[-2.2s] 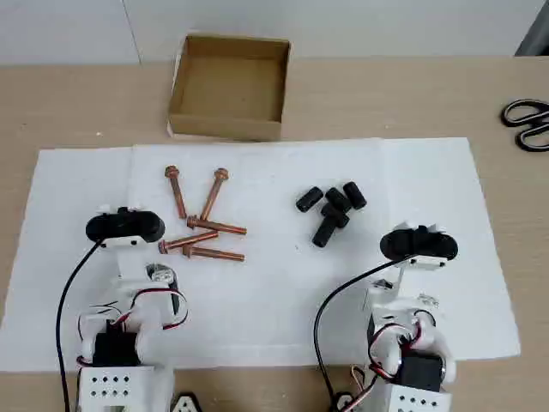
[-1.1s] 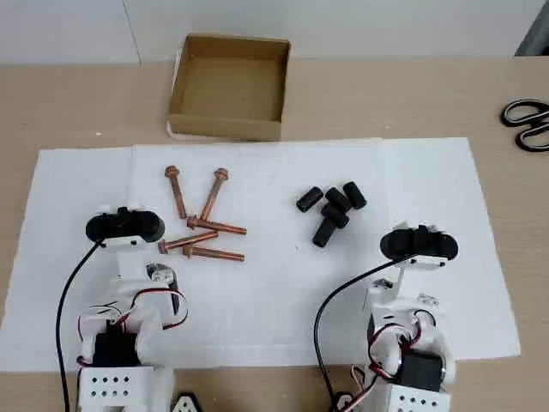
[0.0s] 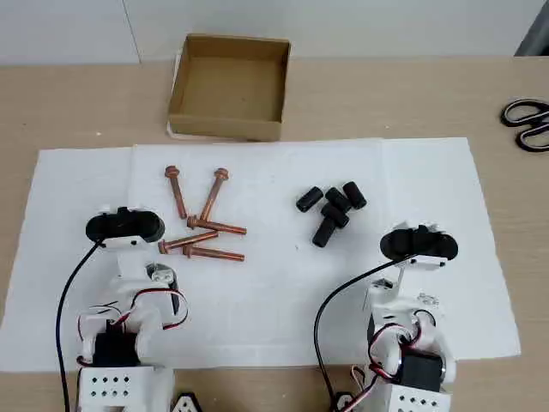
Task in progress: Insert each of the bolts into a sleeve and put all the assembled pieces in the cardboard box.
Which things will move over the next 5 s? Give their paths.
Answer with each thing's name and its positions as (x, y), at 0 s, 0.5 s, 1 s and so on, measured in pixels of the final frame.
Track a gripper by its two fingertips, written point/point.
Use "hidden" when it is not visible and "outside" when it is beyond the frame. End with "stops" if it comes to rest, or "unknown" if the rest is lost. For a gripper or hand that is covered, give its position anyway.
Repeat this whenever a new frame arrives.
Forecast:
left gripper: (149, 266)/(155, 265) (149, 266)/(155, 265) (149, 266)/(155, 265) (157, 264)/(163, 264) (164, 249)/(170, 250) (166, 232)/(172, 233) (143, 214)/(150, 214) (138, 178)/(146, 178) (148, 189)/(155, 189) (154, 196)/(160, 196) (154, 197)/(160, 198)
right gripper: (377, 282)/(383, 281) (377, 282)/(383, 281) (377, 282)/(383, 281) (377, 281)/(383, 279) (374, 277)/(380, 276) (374, 271)/(381, 270) (380, 254)/(387, 253) (371, 226)/(378, 224) (366, 219)/(374, 217) (360, 213)/(373, 208) (356, 209)/(376, 200)

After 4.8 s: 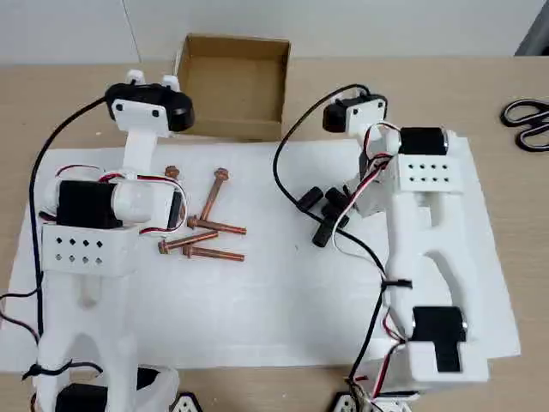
right gripper: (357, 209)/(376, 202) (354, 209)/(376, 198) (352, 206)/(374, 194) (350, 203)/(371, 191) (351, 198)/(370, 188) (353, 197)/(367, 188) (352, 197)/(367, 188) (350, 197)/(365, 188) (354, 196)/(370, 189) (363, 213)/(381, 212) (375, 243)/(393, 248)

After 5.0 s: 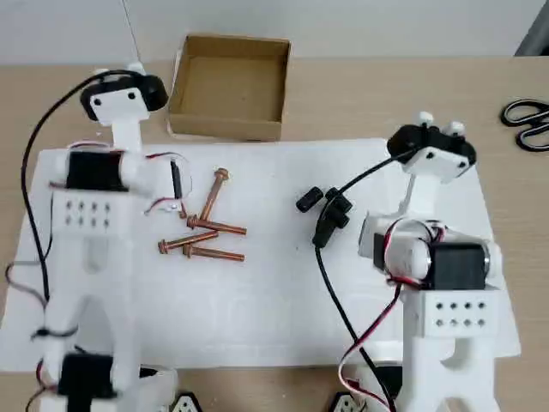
copper bolt: (176, 191) (176, 191) (176, 191) (176, 191) (176, 191) (176, 191) (176, 191) (176, 191) (176, 191) (171, 192) (178, 155)
left gripper: (160, 203)/(168, 202) (158, 211)/(171, 209) (164, 186)/(182, 184) (167, 183)/(187, 179) (162, 182)/(182, 179) (161, 187)/(181, 184) (164, 197)/(184, 192) (165, 189)/(184, 186) (167, 186)/(184, 183) (165, 187)/(177, 185) (172, 143)/(183, 143)
right gripper: (375, 243)/(393, 248) (381, 249)/(399, 256) (380, 251)/(398, 258) stops

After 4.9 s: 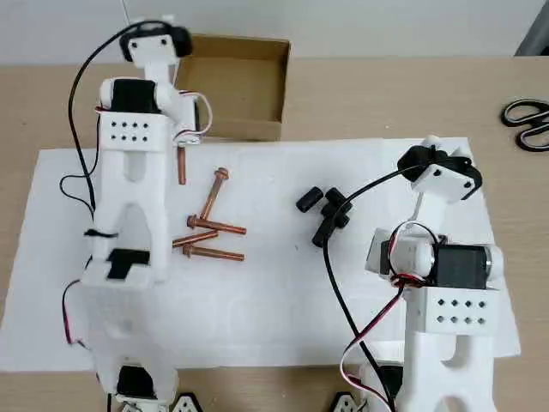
copper bolt: (181, 154) (167, 156) (144, 171) (125, 214) (126, 232) (141, 230) (169, 229) (195, 236) (216, 245) (224, 248) (224, 252)
black sleeve: hidden hidden (393, 257) (395, 252) (363, 240) (317, 244) (276, 271) (259, 280) (249, 284) (247, 288) (243, 291)
left gripper: (175, 143)/(186, 143) (159, 142)/(172, 141) (136, 164)/(150, 163) (116, 214)/(135, 212) (116, 229)/(136, 224) (122, 225)/(141, 217) (147, 221)/(165, 213) (174, 226)/(192, 219) (197, 233)/(215, 227) (207, 235)/(226, 231) (210, 237)/(227, 235)
right gripper: (379, 252)/(397, 260) (379, 254)/(397, 261) (381, 256)/(402, 260) (382, 253)/(406, 254) (351, 242)/(374, 239) (304, 246)/(328, 239) (263, 274)/(286, 264) (246, 284)/(267, 269) (235, 286)/(256, 269) (232, 290)/(255, 272) (228, 294)/(251, 275)

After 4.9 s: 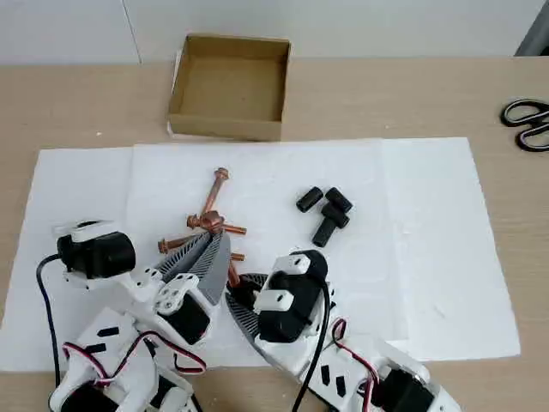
copper bolt: (222, 249) (230, 266) (234, 277) (237, 276) (240, 274) (241, 274) (241, 275) (252, 268) (292, 245) (332, 218) (337, 199)
black sleeve: (243, 292) (246, 288) (247, 285) (244, 282) (243, 279) (243, 279) (244, 280) (255, 272) (293, 248) (332, 221) (337, 202)
left gripper: (208, 233)/(226, 230) (217, 257)/(235, 256) (221, 270)/(239, 270) (223, 267)/(249, 271) (227, 261)/(259, 268) (229, 252)/(263, 259) (232, 242)/(266, 250) (199, 212)/(225, 215) (159, 190)/(166, 190) (145, 188)/(153, 189) (156, 207)/(164, 208)
right gripper: (227, 294)/(250, 276) (232, 292)/(252, 272) (234, 290)/(251, 269) (233, 287)/(252, 267) (233, 286)/(253, 265) (233, 286)/(254, 266) (233, 286)/(254, 266) (241, 277)/(263, 258) (279, 249)/(302, 238) (318, 223)/(342, 217) (325, 207)/(346, 201)

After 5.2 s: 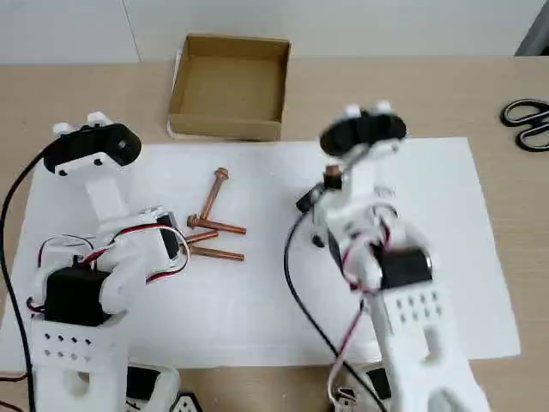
copper bolt: (334, 179) (313, 116) (278, 81) (264, 78) (262, 78) hidden hidden hidden (269, 100) stops
black sleeve: (334, 182) (313, 118) (278, 82) (264, 79) (262, 78) hidden hidden hidden hidden (271, 106) (271, 106)
left gripper: (158, 210)/(166, 212) (158, 210)/(166, 212) (158, 210)/(166, 212) (157, 221)/(165, 223) (149, 232)/(157, 233) (146, 233)/(154, 233) stops
right gripper: (323, 187)/(344, 181) (304, 122)/(323, 118) (269, 84)/(287, 81) (255, 83)/(272, 80) (253, 84)/(273, 79) (252, 85)/(279, 81) (254, 93)/(282, 89) (255, 115)/(282, 110) (267, 129)/(291, 128) (277, 157)/(298, 162) (282, 168)/(300, 175)

